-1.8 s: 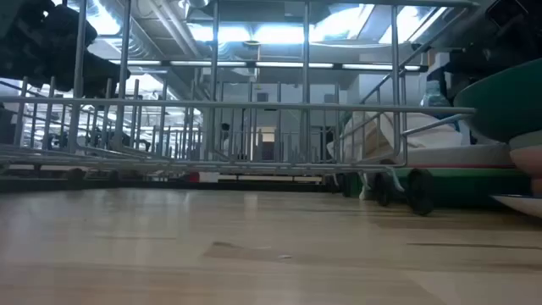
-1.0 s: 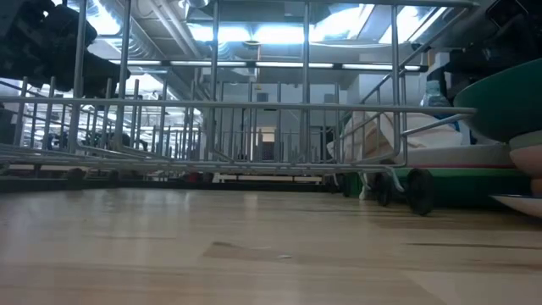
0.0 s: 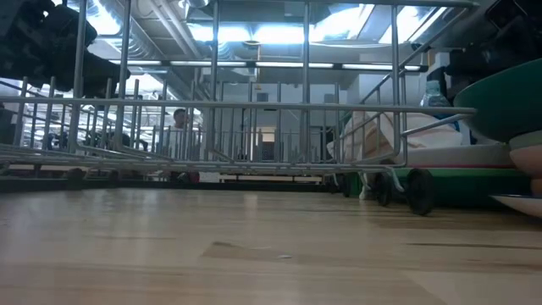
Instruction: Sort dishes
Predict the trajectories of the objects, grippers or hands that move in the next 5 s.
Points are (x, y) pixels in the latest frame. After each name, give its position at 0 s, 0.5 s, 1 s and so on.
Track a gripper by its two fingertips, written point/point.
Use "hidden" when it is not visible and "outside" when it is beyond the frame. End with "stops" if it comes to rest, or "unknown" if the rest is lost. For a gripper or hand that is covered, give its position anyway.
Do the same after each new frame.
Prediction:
left gripper: (130, 73)/(125, 78) (130, 73)/(125, 78) (130, 73)/(125, 78) (130, 73)/(125, 78) (124, 61)/(120, 66) (116, 41)/(110, 46) (107, 21)/(100, 26) (176, 24)/(171, 28) (255, 23)/(250, 24) (314, 24)/(308, 24) (357, 44)/(351, 42)
right gripper: (444, 66)/(451, 58) (444, 66)/(451, 58) (444, 66)/(451, 58) (444, 66)/(451, 58) (442, 61)/(447, 53) (439, 53)/(442, 45) (435, 44)/(437, 37) stops

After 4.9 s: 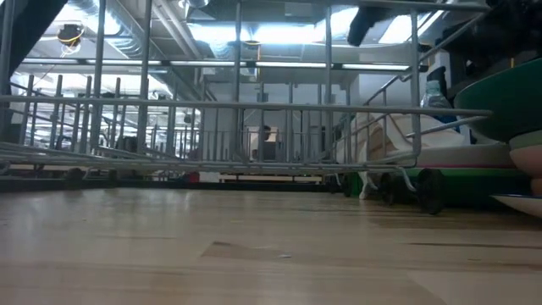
left gripper: (357, 44)/(351, 42) outside outside outside outside (274, 24)/(266, 24) (253, 56)/(246, 57) (240, 69)/(233, 69) (235, 70)/(228, 70) (230, 71)/(223, 71) (217, 67)/(209, 67)

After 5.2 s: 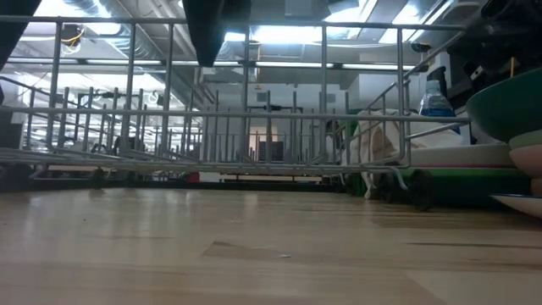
gray wire dish rack: (231, 115) (231, 115) (231, 115) (233, 116) (235, 117) (238, 117) (245, 116) stops
dark green plate: (520, 104) (520, 104) (520, 104) (520, 104) (520, 104) (521, 105) (527, 107) (529, 108) stops
left gripper: (210, 65)/(202, 65) (238, 39)/(232, 39) outside outside outside (530, 53)/(516, 65) (536, 81)/(530, 104) (539, 84)/(534, 106) stops

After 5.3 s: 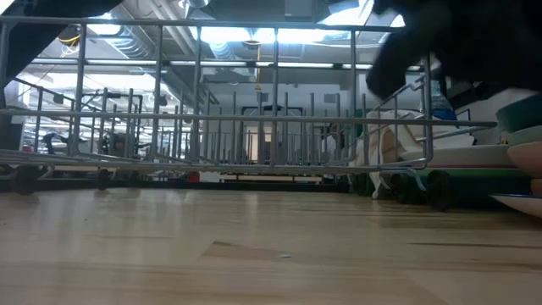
dark green plate: (534, 110) (534, 113) (529, 104) (533, 74) (518, 4) hidden (439, 7) (417, 14) (375, 29) (339, 51) (309, 66)
left gripper: (540, 88)/(537, 107) (539, 97)/(535, 109) (536, 83)/(532, 94) (539, 53)/(535, 64) outside outside outside outside outside (354, 16)/(344, 14) (329, 35)/(318, 32)

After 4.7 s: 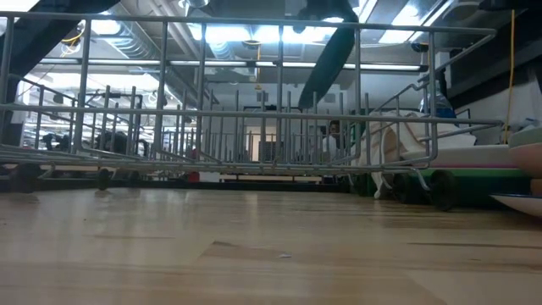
dark green plate: (329, 61) (293, 70) (241, 64) (206, 59) (205, 66) (220, 62) (261, 26) (311, 2) (317, 3) (323, 2) (324, 0)
left gripper: (346, 27)/(335, 25) (314, 41)/(303, 39) (268, 39)/(261, 37) (231, 46)/(226, 39) (220, 59)/(219, 49) (224, 62)/(226, 50) (254, 42)/(257, 27) (283, 20)/(286, 9) (286, 24)/(288, 13) (287, 18)/(288, 8) (286, 13)/(288, 4)
right gripper: (479, 7)/(486, 2) (479, 7)/(485, 2) (476, 6)/(483, 2) (462, 8)/(469, 2) (458, 10)/(465, 3) (450, 14)/(456, 5) (431, 14)/(436, 6) (419, 4)/(427, 1) (419, 4)/(427, 1) (394, 5)/(402, 1) (364, 8)/(373, 2)

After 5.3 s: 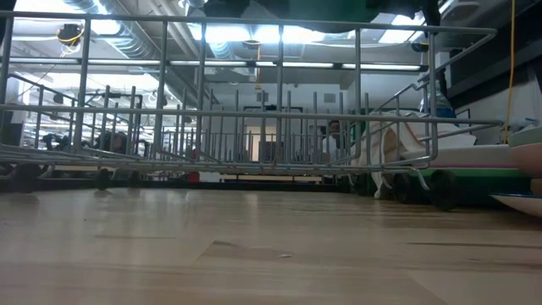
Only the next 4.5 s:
dark green plate: (320, 0) (321, 2) (323, 4) (323, 8) (321, 12) (322, 17) (320, 18) (317, 18) stops
right gripper: (351, 10)/(360, 3) (355, 8)/(361, 2) (360, 5)/(364, 1) (363, 7)/(366, 2) (363, 9)/(366, 3) stops

